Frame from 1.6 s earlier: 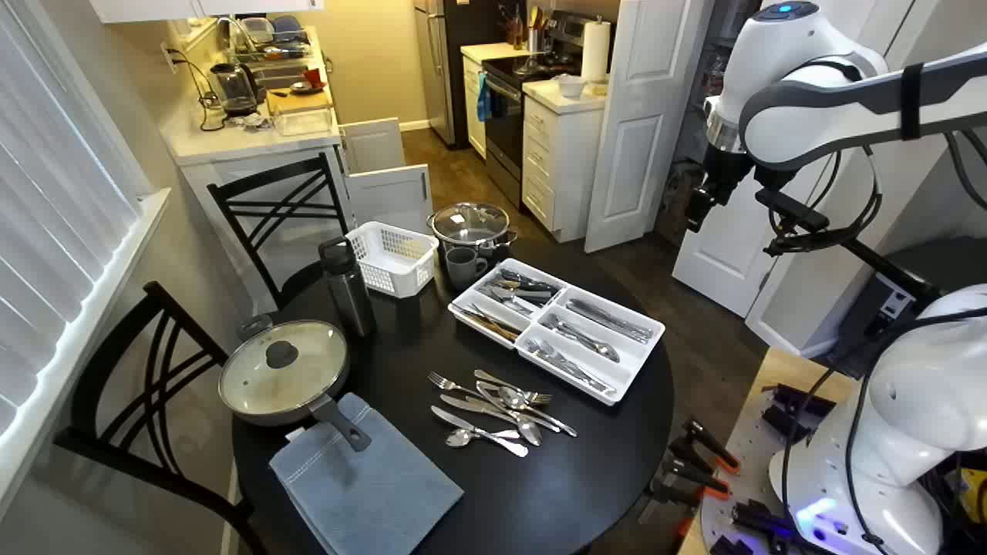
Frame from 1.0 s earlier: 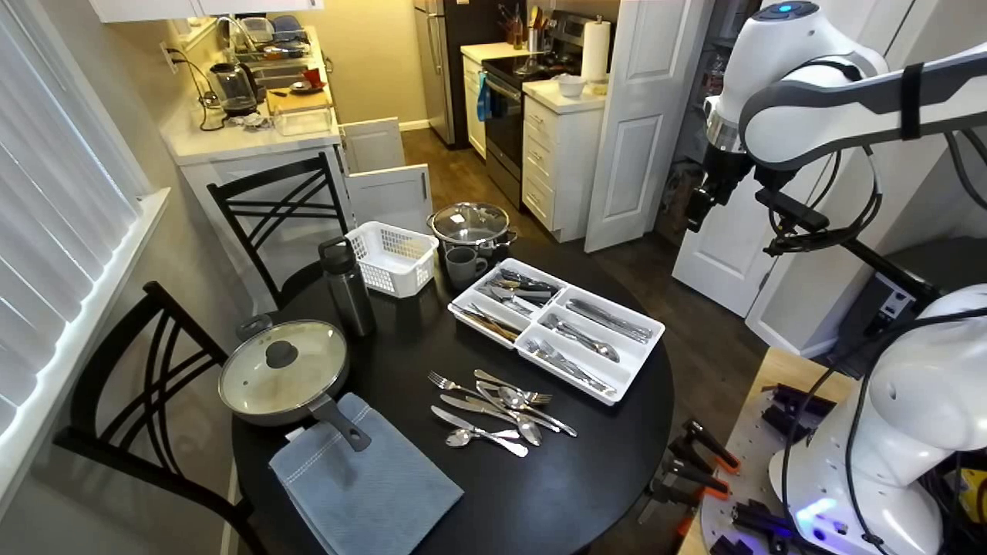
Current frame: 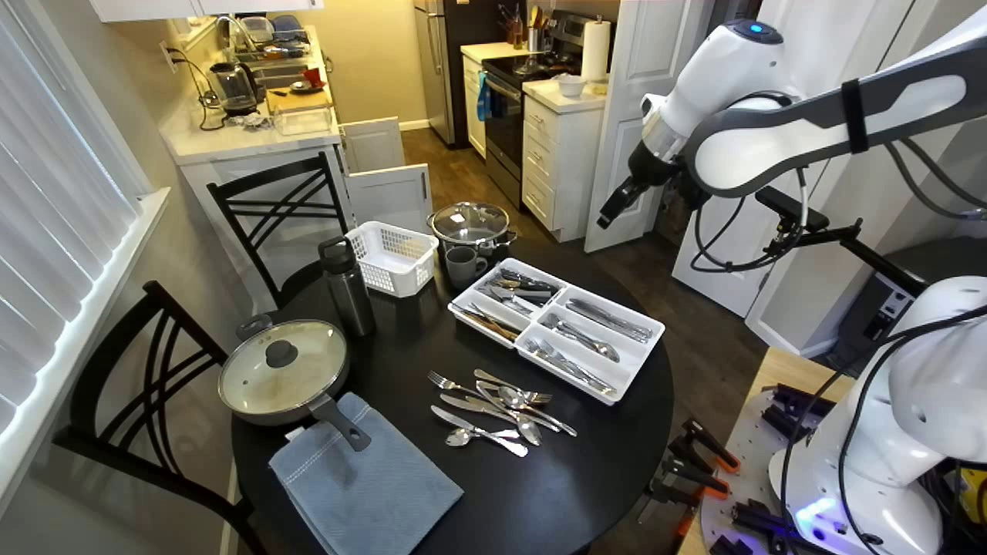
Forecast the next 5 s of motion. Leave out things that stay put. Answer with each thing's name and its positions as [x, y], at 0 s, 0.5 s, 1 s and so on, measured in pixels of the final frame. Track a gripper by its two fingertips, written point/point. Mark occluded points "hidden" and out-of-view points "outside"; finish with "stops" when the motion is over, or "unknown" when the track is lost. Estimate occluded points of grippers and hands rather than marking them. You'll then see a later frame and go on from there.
gripper: [625, 204]/[602, 226] [577, 270]/[565, 295] [576, 276]/[566, 301] [563, 311]/[554, 339] [557, 370]/[551, 404] [564, 389]/[561, 426] [546, 403]/[543, 442] [528, 409]/[516, 445] [508, 417]/[493, 452] [487, 408]/[473, 444] [487, 416]/[469, 451]

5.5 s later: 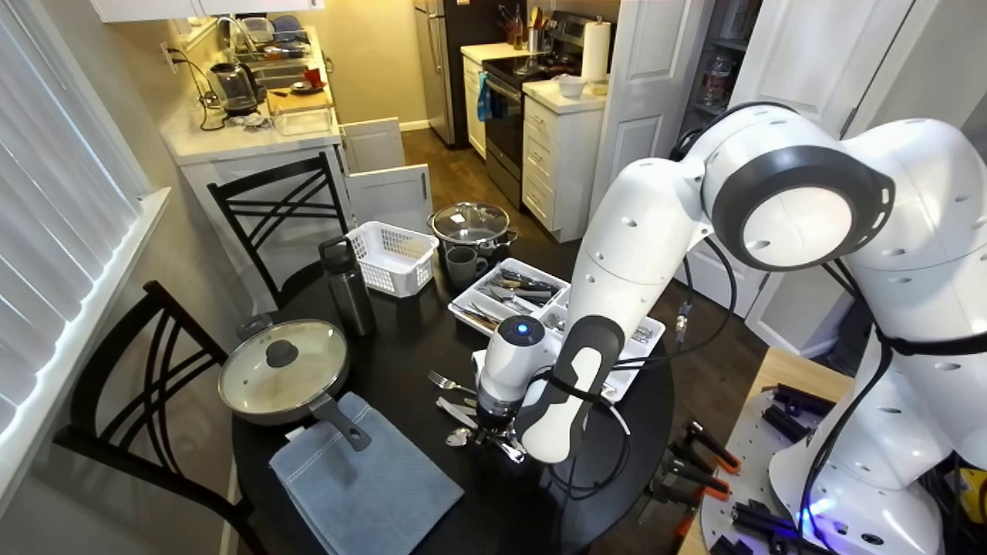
silver table knife: [480, 429] [480, 428] [480, 422] [474, 388] [494, 354] [563, 312] [611, 306] [612, 314] stops
gripper: [493, 424]/[475, 457] [486, 432]/[475, 450] [481, 424]/[479, 428] [471, 391]/[468, 395] [495, 358]/[492, 362] [562, 302]/[560, 306] [617, 307]/[615, 310] [621, 313]/[619, 317] [616, 304]/[611, 315] [582, 294]/[571, 317] [541, 337]/[530, 367]

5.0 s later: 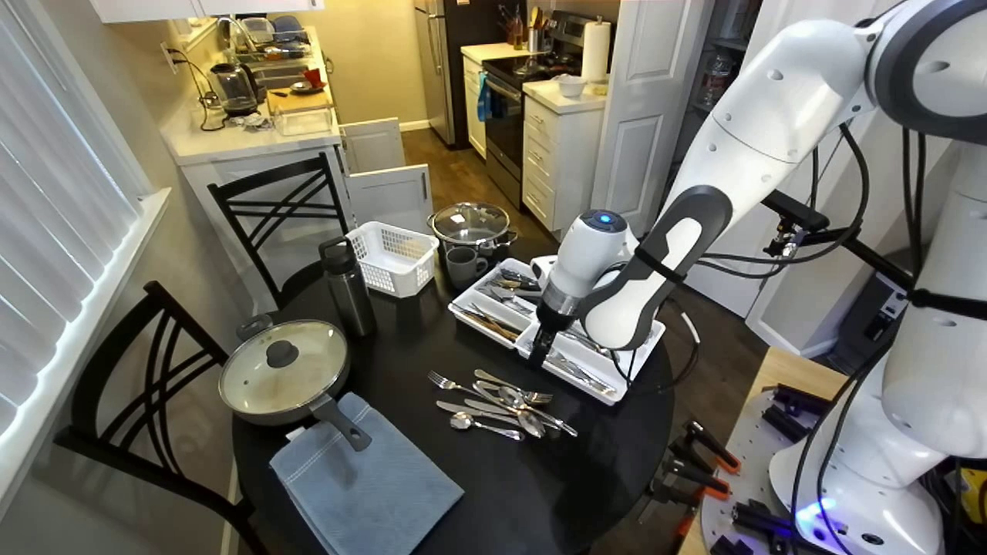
large silver spoon: [537, 410] [537, 410] [537, 410] [537, 410] [535, 409] [524, 401] [514, 390] [510, 355] [572, 327] [601, 332] [589, 339]
gripper: [541, 337]/[530, 367] [550, 381]/[543, 413] [573, 391]/[567, 422] [571, 400]/[566, 432] [564, 408]/[560, 426] [559, 413]/[558, 418] [537, 400]/[536, 406] [534, 366]/[532, 371] [597, 333]/[595, 337] [627, 342]/[626, 346] [619, 344]/[616, 349]

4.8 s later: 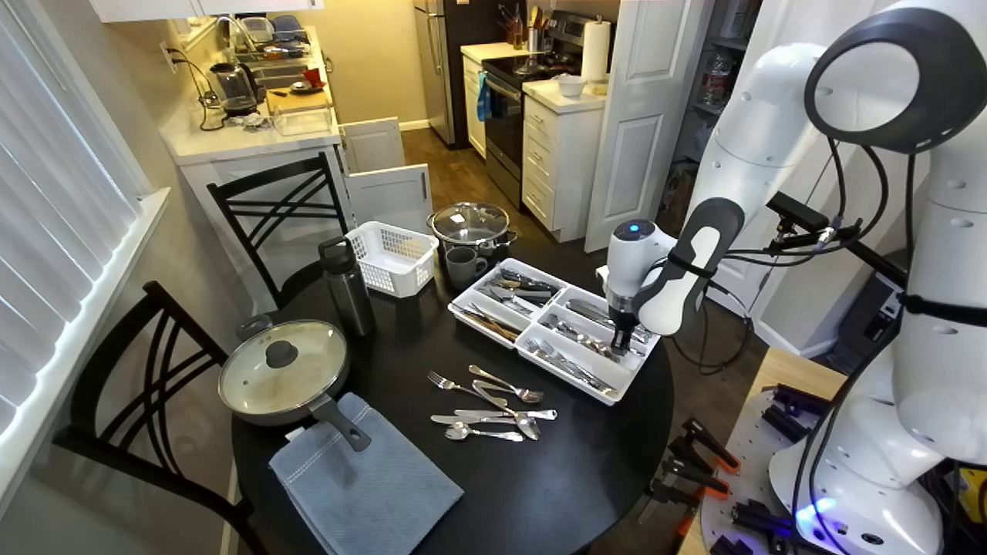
medium silver spoon: [507, 384] [507, 384] [507, 384] [507, 384] [507, 384] [507, 384] [507, 384] [507, 384] [499, 369] [488, 346] [515, 328]
gripper: [625, 348]/[623, 353] [603, 339]/[599, 348] [569, 328]/[557, 351] [539, 372]/[520, 399] [543, 366]/[523, 389] [540, 366]/[521, 389] [527, 372]/[512, 393] [520, 381]/[513, 391] [515, 384]/[514, 386] [491, 349]/[490, 351] [520, 330]/[519, 333]

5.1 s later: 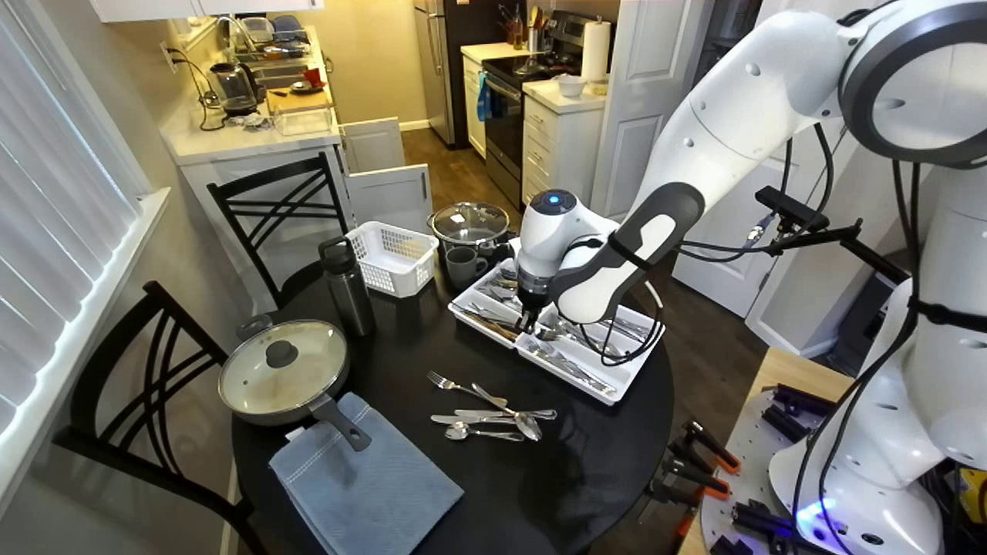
medium silver spoon: [518, 325] [562, 341] [592, 353] [592, 352] [586, 360] [580, 369] hidden hidden [580, 370] stops
gripper: [528, 329]/[527, 331] [567, 344]/[567, 346] [602, 356]/[602, 359] [604, 353]/[603, 355] [582, 352]/[576, 365] [545, 341]/[530, 367] [528, 384]/[510, 415] [531, 393]/[513, 423] [526, 406]/[510, 432] [519, 412]/[512, 423] [513, 410]/[511, 413]

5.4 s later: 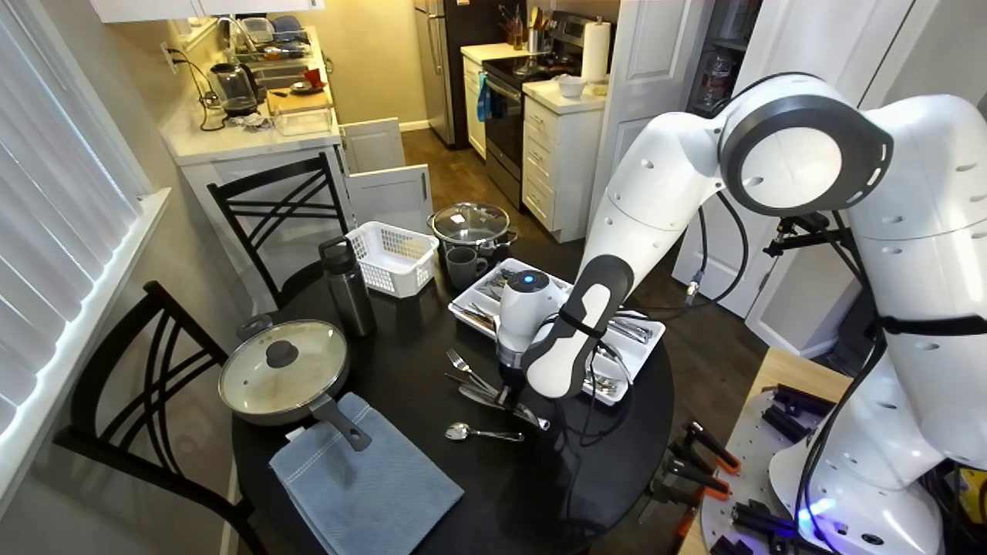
large silver spoon: [506, 399] [507, 387] [520, 384] [543, 394] [549, 395] [555, 397] stops
silver table knife: [487, 395] [483, 383] [494, 384] [517, 398] stops
gripper: [512, 406]/[510, 409] [496, 382]/[494, 385] [526, 401]/[524, 404] [547, 401]/[546, 405] [552, 396]/[548, 411] [550, 388]/[542, 419] [525, 393]/[518, 427] [504, 404]/[508, 437] [513, 405]/[524, 438] [518, 412]/[530, 444] [516, 411]/[525, 433]

